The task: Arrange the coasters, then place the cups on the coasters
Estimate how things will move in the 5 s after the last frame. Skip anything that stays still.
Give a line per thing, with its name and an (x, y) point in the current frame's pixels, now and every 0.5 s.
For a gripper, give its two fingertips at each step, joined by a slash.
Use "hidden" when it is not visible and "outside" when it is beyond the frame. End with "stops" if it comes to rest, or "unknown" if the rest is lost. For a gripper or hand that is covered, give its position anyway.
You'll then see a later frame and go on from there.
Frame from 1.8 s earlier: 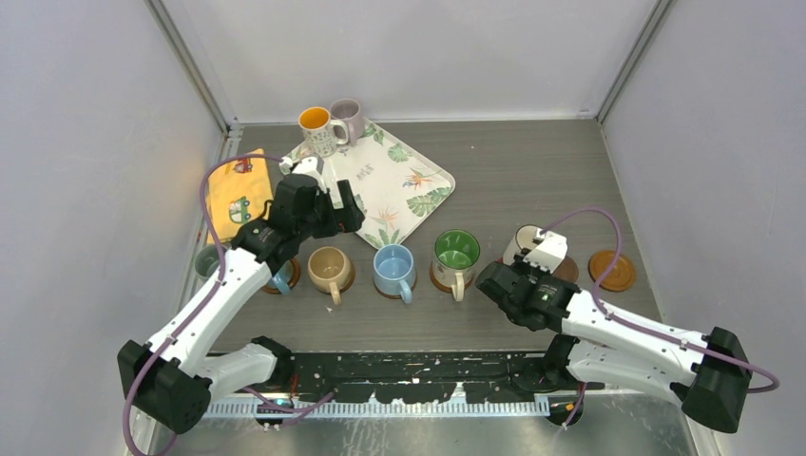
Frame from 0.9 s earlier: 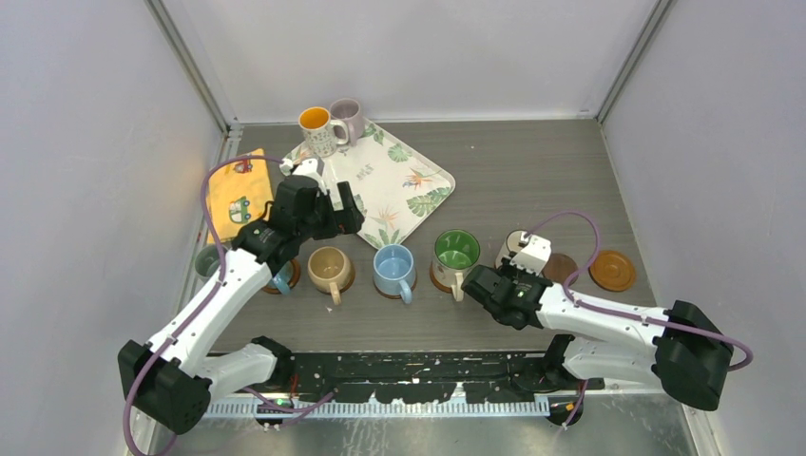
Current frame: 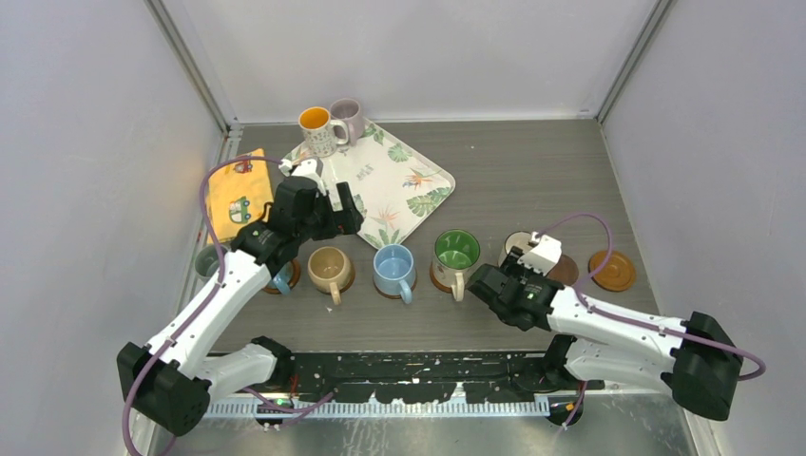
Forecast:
robot's left gripper: (325, 223)/(361, 217) (325, 207)/(361, 200) (321, 151)/(357, 139) (318, 141)/(346, 124) (309, 136)/(334, 117) (308, 134)/(334, 117) (308, 132)/(334, 115) (308, 134)/(334, 117) (308, 136)/(334, 119) (305, 151)/(330, 138) (317, 152)/(331, 146)
robot's right gripper: (509, 263)/(526, 271) (504, 242)/(541, 259) (490, 217)/(527, 231) (480, 217)/(517, 228) (476, 215)/(514, 225) (470, 217)/(507, 225) stops

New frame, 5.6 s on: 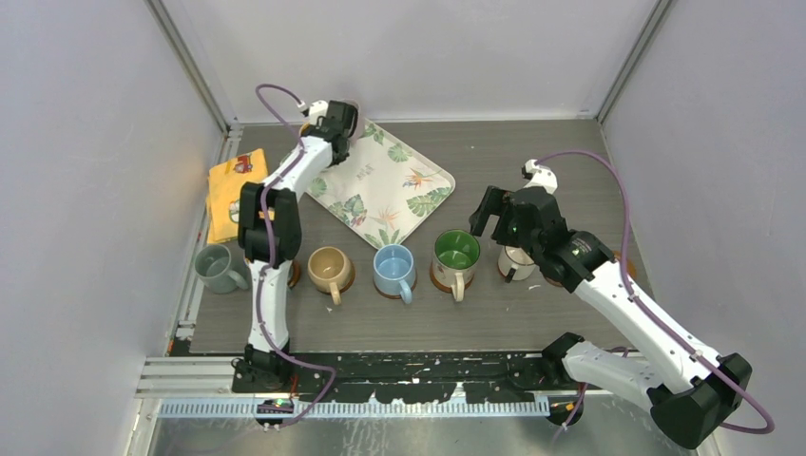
white patterned mug with orange interior: (320, 136) (367, 154) (407, 176) hidden hidden (413, 188) (414, 187) (417, 186) (419, 185) (421, 184) hidden
robot's left gripper: (326, 163)/(331, 161) (368, 183)/(374, 182) (407, 199)/(414, 198) (403, 198)/(421, 196) (353, 192)/(386, 184) (333, 226)/(371, 219) (335, 239)/(371, 235) stops
robot's right gripper: (472, 218)/(509, 226) (475, 214)/(513, 223) (481, 211)/(519, 221) (482, 205)/(520, 215) (463, 193)/(501, 203) (417, 198)/(454, 202) (404, 203)/(439, 206) (421, 199)/(441, 201) (416, 208)/(432, 208) (423, 209)/(430, 208) (425, 207)/(432, 206)

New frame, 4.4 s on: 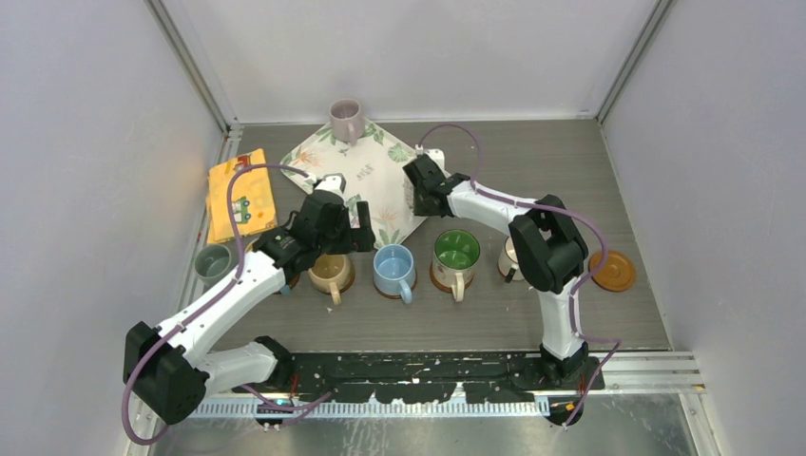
white patterned mug with orange interior: (421, 184) hidden hidden (464, 179) (509, 182) (554, 184) (583, 217) (585, 242) (577, 249) stops
robot's right gripper: (422, 209)/(431, 209) (425, 207)/(432, 207) (431, 204)/(438, 203) (440, 198)/(448, 197) (479, 187)/(488, 188) (540, 208)/(548, 211) (570, 251)/(578, 256) (562, 278)/(569, 284) (552, 277)/(559, 283) (553, 268)/(559, 274) (550, 269)/(560, 279)

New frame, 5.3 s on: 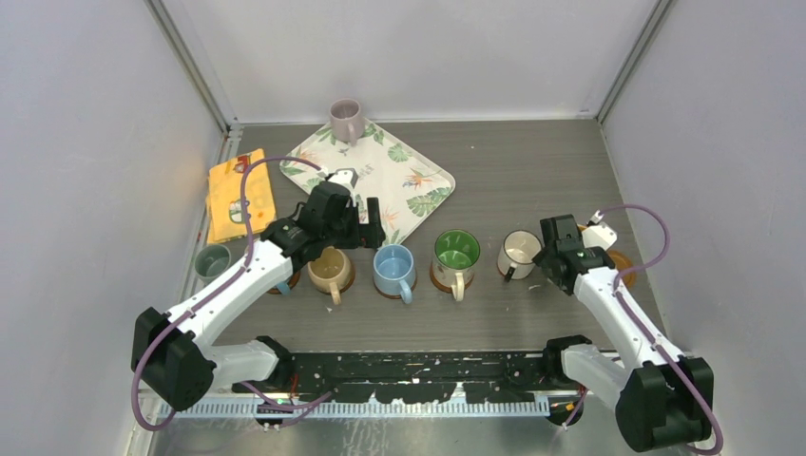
robot's left gripper: (347, 235)/(383, 235) (350, 233)/(386, 232) (355, 205)/(392, 202) (330, 157)/(366, 148) (337, 132)/(362, 126) (342, 141)/(359, 137) (349, 139)/(361, 136) (354, 143)/(359, 141) (373, 168)/(379, 167) (386, 187)/(392, 186) (407, 199)/(413, 198)
robot's right gripper: (546, 263)/(565, 281) (552, 252)/(582, 281) (567, 223)/(600, 253) (538, 198)/(575, 220) (526, 193)/(564, 211) (522, 194)/(561, 210) (518, 196)/(557, 212) (516, 199)/(555, 214) (514, 203)/(553, 218) (512, 207)/(550, 221) (508, 208)/(546, 222)

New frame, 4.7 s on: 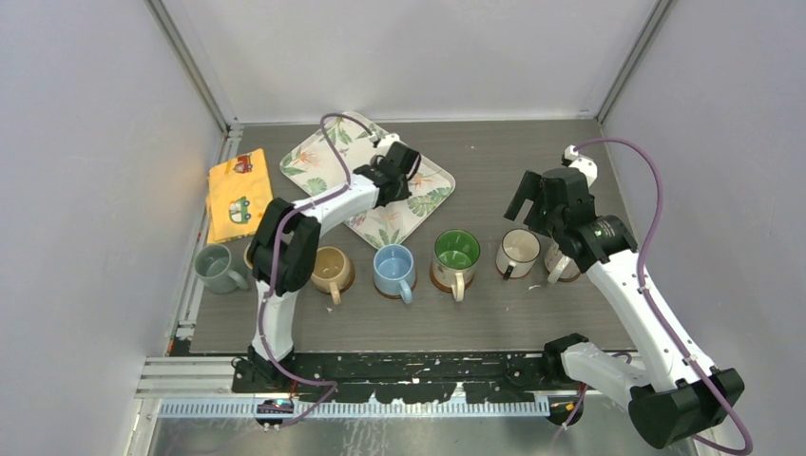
robot's left gripper: (394, 193)/(400, 192) (409, 200)/(416, 199) (411, 206)/(423, 204) (396, 196)/(426, 191) (355, 198)/(393, 192) (331, 208)/(371, 207) (325, 215)/(365, 218) stops
robot's right gripper: (511, 207)/(549, 221) (507, 209)/(545, 223) (504, 210)/(542, 225) (491, 209)/(528, 222) (448, 200)/(485, 208) (413, 201)/(447, 203) (402, 209)/(427, 207) (405, 212)/(421, 210) (409, 206)/(415, 205) (415, 209)/(421, 208) (423, 192)/(430, 191)

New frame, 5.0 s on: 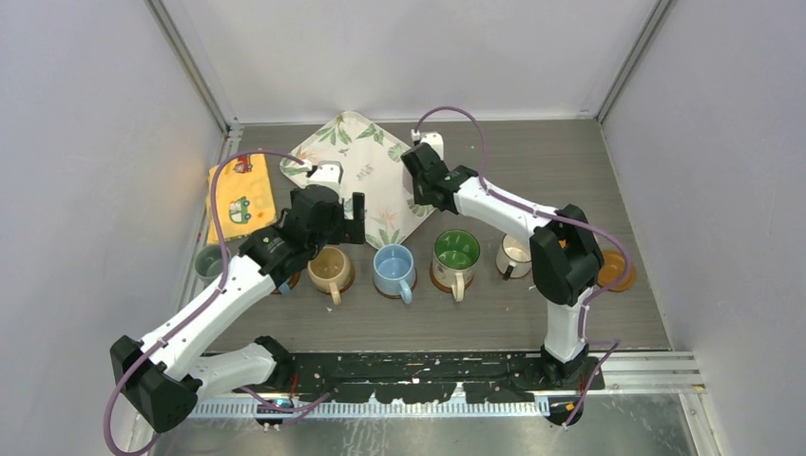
mauve mug: (419, 178) (485, 168) (534, 160) hidden hidden hidden hidden hidden (611, 262) stops
robot's left gripper: (322, 219)/(362, 222) (325, 220)/(365, 224) (333, 220)/(372, 224) (338, 219)/(377, 224) (342, 221)/(380, 226) (343, 221)/(381, 226) stops
robot's right gripper: (422, 193)/(429, 192) (474, 172)/(481, 173) (545, 182)/(552, 186) (603, 212)/(609, 218) (618, 239)/(622, 246) (613, 259)/(616, 266) (604, 263)/(607, 270) (602, 264)/(606, 271) (605, 256)/(612, 272) (615, 231)/(631, 269) (568, 175)/(598, 206)

